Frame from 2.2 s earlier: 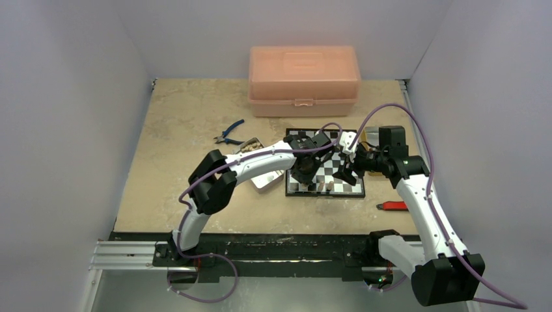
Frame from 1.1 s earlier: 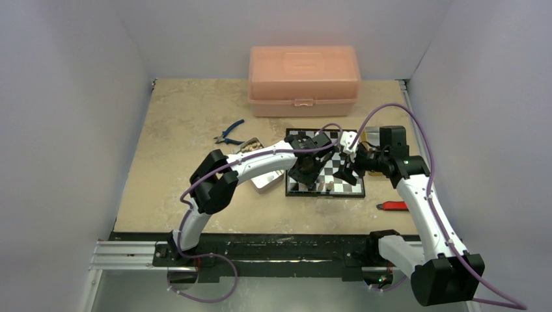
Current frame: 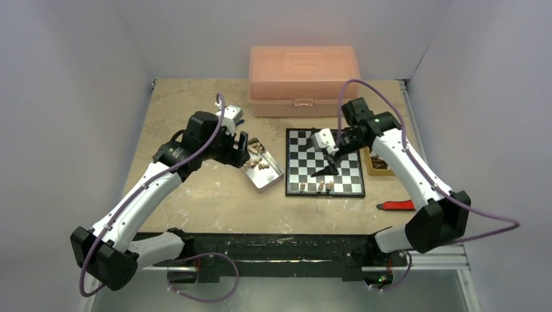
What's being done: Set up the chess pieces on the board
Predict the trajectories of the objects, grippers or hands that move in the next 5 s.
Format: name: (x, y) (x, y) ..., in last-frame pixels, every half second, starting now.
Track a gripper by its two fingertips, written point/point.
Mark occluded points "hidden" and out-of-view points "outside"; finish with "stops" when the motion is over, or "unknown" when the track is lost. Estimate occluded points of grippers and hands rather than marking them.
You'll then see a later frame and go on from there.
robot's left gripper: (232, 150)/(249, 157) (194, 151)/(218, 157) (184, 148)/(210, 153) (183, 147)/(209, 152) (183, 147)/(209, 152) (183, 147)/(209, 152) (184, 147)/(209, 152) (188, 148)/(213, 154) (191, 149)/(216, 155) (195, 149)/(218, 157) (197, 150)/(220, 158)
robot's right gripper: (310, 176)/(302, 152) (264, 177)/(258, 160) (257, 170)/(255, 158) (258, 168)/(257, 159) (258, 167)/(258, 161) (257, 165)/(257, 165) (250, 163)/(250, 163) (277, 159)/(277, 159) (335, 151)/(335, 151) (347, 170)/(347, 170) (351, 172)/(351, 172)

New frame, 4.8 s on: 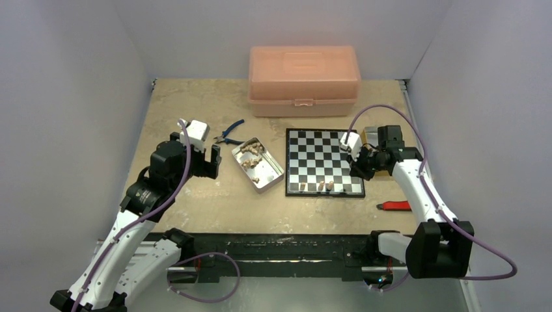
robot's left gripper: (196, 150)/(220, 157) (198, 150)/(221, 158) (198, 150)/(221, 158) (198, 150)/(221, 158) (199, 150)/(221, 158) (199, 150)/(221, 158) (200, 150)/(223, 159) (213, 154)/(236, 165) (228, 162)/(249, 167) (238, 159)/(254, 163) (245, 157)/(250, 159)
robot's right gripper: (351, 172)/(351, 172) (350, 173)/(350, 173) (347, 175)/(347, 175) (346, 175)/(346, 175) (344, 177)/(344, 177) (344, 179)/(346, 176) (342, 179)/(348, 170) (342, 171)/(351, 157) (335, 162)/(345, 145) (338, 166)/(348, 149) (338, 167)/(347, 150)

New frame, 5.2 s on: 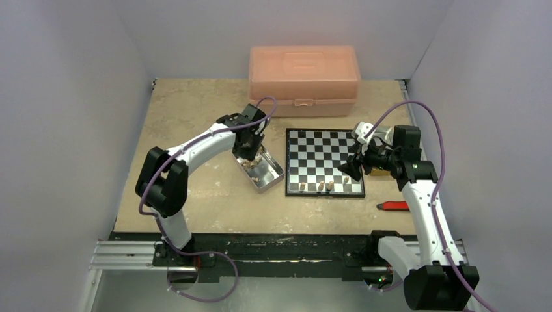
robot's left gripper: (246, 158)/(251, 160) (247, 162)/(251, 164) (247, 161)/(250, 163) (247, 163)/(249, 164) (247, 161)/(248, 161) (253, 160)/(254, 160) (280, 168)/(282, 169) (291, 173)/(292, 174) (295, 172)/(296, 173) (295, 175)/(296, 176) (294, 177)/(295, 178)

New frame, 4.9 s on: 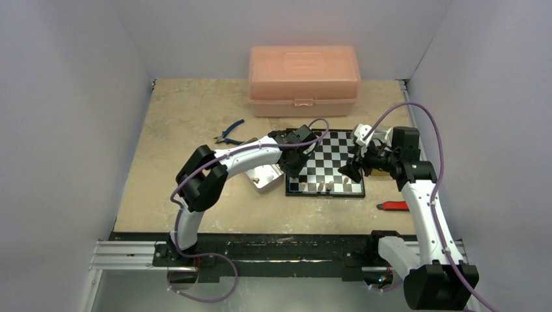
robot's left gripper: (294, 177)/(295, 178) (294, 177)/(296, 177) (294, 177)/(296, 178) (293, 177)/(296, 179) (293, 172)/(299, 176) (282, 162)/(289, 167) (255, 153)/(264, 157) (252, 158)/(258, 160) stops

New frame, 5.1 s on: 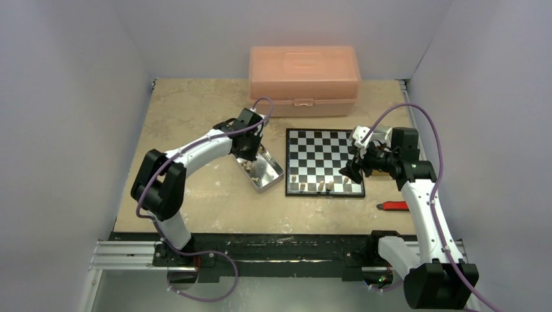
robot's left gripper: (252, 159)/(253, 160) (257, 161)/(259, 162) (285, 165)/(286, 165) (302, 168)/(303, 168) (304, 171)/(305, 171) (303, 174)/(304, 175) stops

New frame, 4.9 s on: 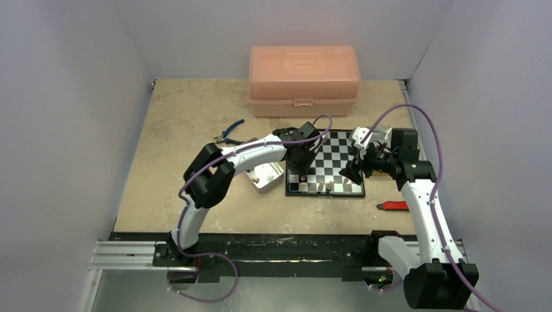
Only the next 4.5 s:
robot's left gripper: (303, 176)/(305, 177) (302, 177)/(305, 178) (303, 176)/(306, 177) (304, 176)/(306, 177) (305, 176)/(306, 177) (304, 175)/(306, 176) (303, 174)/(306, 176) (300, 168)/(307, 171) (271, 165)/(275, 168) (246, 152)/(253, 154)

